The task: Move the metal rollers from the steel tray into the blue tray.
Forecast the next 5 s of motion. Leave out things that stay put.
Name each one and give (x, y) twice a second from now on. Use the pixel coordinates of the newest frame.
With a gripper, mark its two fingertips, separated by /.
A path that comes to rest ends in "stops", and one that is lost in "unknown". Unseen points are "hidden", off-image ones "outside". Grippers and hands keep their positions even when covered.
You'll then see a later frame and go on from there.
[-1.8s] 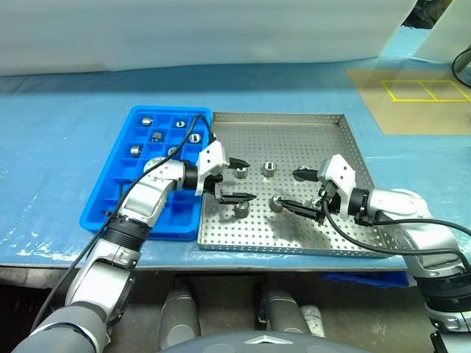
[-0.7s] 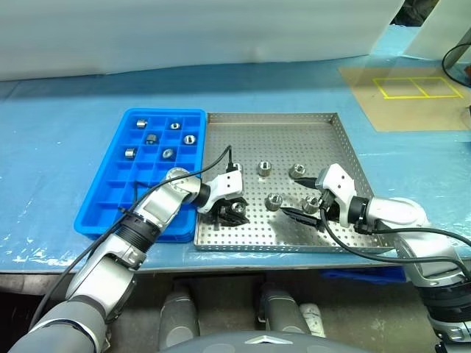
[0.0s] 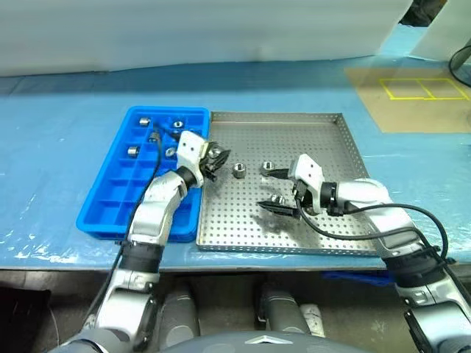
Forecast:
metal roller: (214, 153) (136, 162) hidden (137, 180) (124, 188) (111, 196) (107, 198) (110, 195) hidden hidden hidden
metal roller: (239, 171) (258, 174) hidden (258, 174) (246, 172) (234, 171) (230, 165) (222, 157) (199, 157) (176, 158) hidden
metal roller: (277, 202) (294, 207) (298, 209) (294, 208) (284, 205) (273, 202) (270, 201) (278, 203) (287, 206) (296, 209) (296, 209)
metal roller: (313, 207) (333, 218) (336, 220) (332, 217) (322, 211) (312, 205) (308, 203) (311, 205) hidden hidden hidden
left gripper: (220, 146)/(230, 151) (132, 156)/(145, 153) (145, 151)/(174, 150) (179, 141)/(210, 142) (202, 149)/(225, 156) (225, 157)/(239, 169) (234, 157)/(245, 169) (226, 152)/(236, 159) (199, 152)/(211, 157) (173, 152)/(187, 155) (186, 144)/(205, 149)
right gripper: (265, 173)/(256, 203) (240, 173)/(235, 204) (239, 174)/(234, 205) (251, 170)/(244, 198) (272, 169)/(259, 196) (293, 169)/(275, 193) (293, 163)/(274, 188) (271, 157)/(256, 184) (251, 160)/(240, 189) (230, 164)/(224, 194) (235, 159)/(229, 188)

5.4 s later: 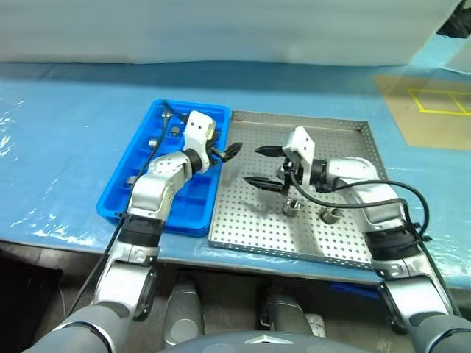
metal roller: (132, 182) (113, 193) (100, 202) (105, 199) (121, 188) (138, 179) hidden hidden (161, 169) hidden (115, 191)
metal roller: hidden hidden (134, 176) (139, 174) (150, 168) hidden (185, 157) (190, 156) (194, 155) (184, 157) (148, 168)
metal roller: (284, 172) (268, 168) (256, 167) (247, 166) (230, 163) (201, 165) (180, 183) (170, 187) (160, 190) hidden (129, 214)
metal roller: (291, 207) (276, 203) (266, 199) (270, 201) (282, 205) (299, 210) (307, 214) hidden hidden (306, 214) (277, 203)
metal roller: hidden hidden (287, 167) hidden hidden hidden hidden hidden (349, 191) (352, 192) (295, 170)
metal roller: (331, 215) (314, 206) (303, 200) (307, 202) (316, 208) hidden hidden hidden hidden hidden (316, 206)
left gripper: (218, 132)/(242, 143) (246, 147)/(263, 162) (257, 159)/(269, 175) (250, 160)/(260, 170) (233, 158)/(244, 165) (200, 160)/(214, 164) (177, 177)/(193, 181) (162, 181)/(185, 184) (147, 184)/(177, 187) (183, 158)/(215, 167) (245, 146)/(263, 167)
right gripper: (254, 150)/(243, 178) (282, 164)/(264, 190) (303, 173)/(279, 196) (284, 166)/(264, 190) (245, 156)/(235, 185) (214, 160)/(212, 191) (205, 171)/(207, 202) (205, 174)/(207, 205) (205, 176)/(208, 208) (230, 166)/(227, 195) (290, 169)/(273, 194)

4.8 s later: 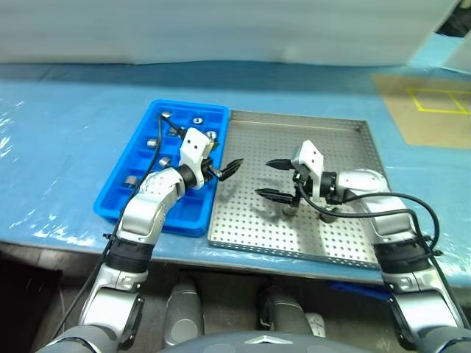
metal roller: (131, 182) (105, 197) (99, 202) (95, 204) (100, 201) (105, 197) (111, 193) (120, 188) hidden hidden hidden
metal roller: (165, 162) (139, 173) (133, 176) (130, 178) (133, 176) (139, 173) (146, 170) (154, 166) (166, 162) (178, 158) (184, 157)
metal roller: hidden (127, 215) (122, 219) (119, 221) (120, 220) hidden hidden hidden hidden hidden hidden
metal roller: (290, 208) (270, 200) (265, 199) (262, 199) (265, 199) (268, 199) (259, 173) (231, 156) (212, 161) (202, 169) (195, 176)
metal roller: hidden (293, 169) (287, 167) (284, 167) (287, 167) (293, 168) hidden hidden hidden (339, 186) (339, 186)
metal roller: (329, 214) (308, 201) (303, 199) (300, 198) (301, 199) hidden (312, 206) (318, 209) hidden (351, 224) (351, 224)
left gripper: (219, 143)/(244, 159) (260, 158)/(273, 181) (269, 178)/(275, 205) (267, 179)/(272, 207) (253, 179)/(259, 206) (244, 177)/(251, 205) (240, 159)/(254, 185) (224, 157)/(245, 178) (199, 165)/(226, 181) (180, 174)/(211, 186) (171, 177)/(203, 187)
right gripper: (265, 163)/(254, 190) (306, 175)/(285, 198) (315, 181)/(291, 201) (304, 179)/(281, 199) (285, 182)/(267, 200) (268, 191)/(257, 205) (254, 165)/(245, 178) (224, 147)/(215, 162) (207, 154)/(201, 170) (197, 161)/(191, 178) (195, 157)/(187, 179)

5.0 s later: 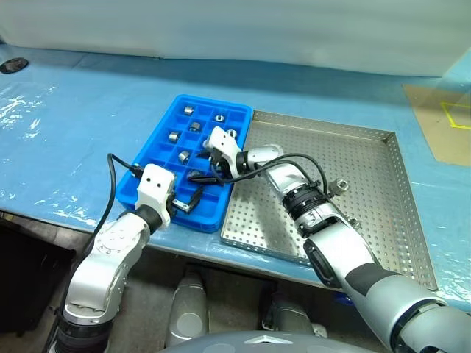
metal roller: hidden (141, 176) (103, 197) (107, 195) (109, 194) (114, 191) (132, 181) (144, 174) hidden hidden hidden
metal roller: (184, 157) (174, 159) (137, 173) (141, 171) (142, 171) (148, 169) (165, 162) (179, 158) (184, 157) (186, 156) (191, 154)
metal roller: (339, 186) hidden (291, 168) (295, 170) (289, 160) (256, 146) (214, 148) (208, 150) (219, 156) (220, 165) (224, 165)
metal roller: (351, 224) hidden (305, 200) (309, 202) (311, 203) (311, 203) hidden hidden hidden hidden hidden
left gripper: (171, 176)/(203, 187) (212, 149)/(237, 168) (245, 152)/(261, 175) (238, 152)/(255, 173) (235, 151)/(253, 172) (219, 152)/(241, 169) (188, 160)/(217, 173) (174, 167)/(206, 176) (172, 165)/(205, 175) (175, 168)/(207, 177) (183, 167)/(214, 176)
right gripper: (195, 156)/(187, 179) (253, 134)/(236, 154) (308, 145)/(290, 157) (296, 157)/(279, 169) (288, 152)/(276, 161) (254, 139)/(241, 149) (211, 140)/(201, 154) (205, 143)/(197, 158) (216, 150)/(208, 164) (211, 151)/(202, 174) (215, 151)/(207, 172)

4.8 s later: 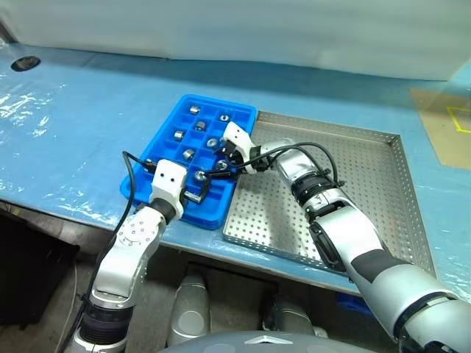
metal roller: hidden (163, 165) hidden (119, 188) (113, 191) (110, 193) (110, 193) (113, 192) (133, 181) (153, 171) (167, 165)
metal roller: (188, 154) (194, 153) hidden (152, 166) (146, 169) (144, 170) (144, 170) (147, 169) (166, 163) (186, 156) (201, 153)
metal roller: hidden hidden hidden (138, 207) (133, 210) (131, 212) (131, 212) (134, 211) (151, 201) (168, 192) (181, 187)
metal roller: (200, 176) (205, 175) (201, 175) hidden (158, 190) hidden hidden hidden hidden (197, 178) (210, 175)
metal roller: hidden hidden hidden (319, 207) (313, 204) (311, 203) (312, 196) (294, 172) (249, 175) (204, 177) (217, 200)
left gripper: (179, 171)/(210, 179) (189, 161)/(219, 171) (207, 133)/(235, 150) (243, 128)/(265, 150) (264, 144)/(280, 169) (263, 152)/(277, 178) (260, 155)/(273, 182) (252, 158)/(268, 184) (212, 174)/(235, 198) (171, 190)/(202, 211) (171, 182)/(201, 202)
right gripper: (213, 152)/(204, 174) (219, 148)/(211, 169) (237, 134)/(227, 151) (287, 134)/(270, 149) (322, 164)/(303, 183) (322, 189)/(306, 206) (313, 190)/(302, 202) (295, 167)/(285, 178) (248, 169)/(243, 182) (202, 171)/(200, 187) (208, 180)/(211, 204)

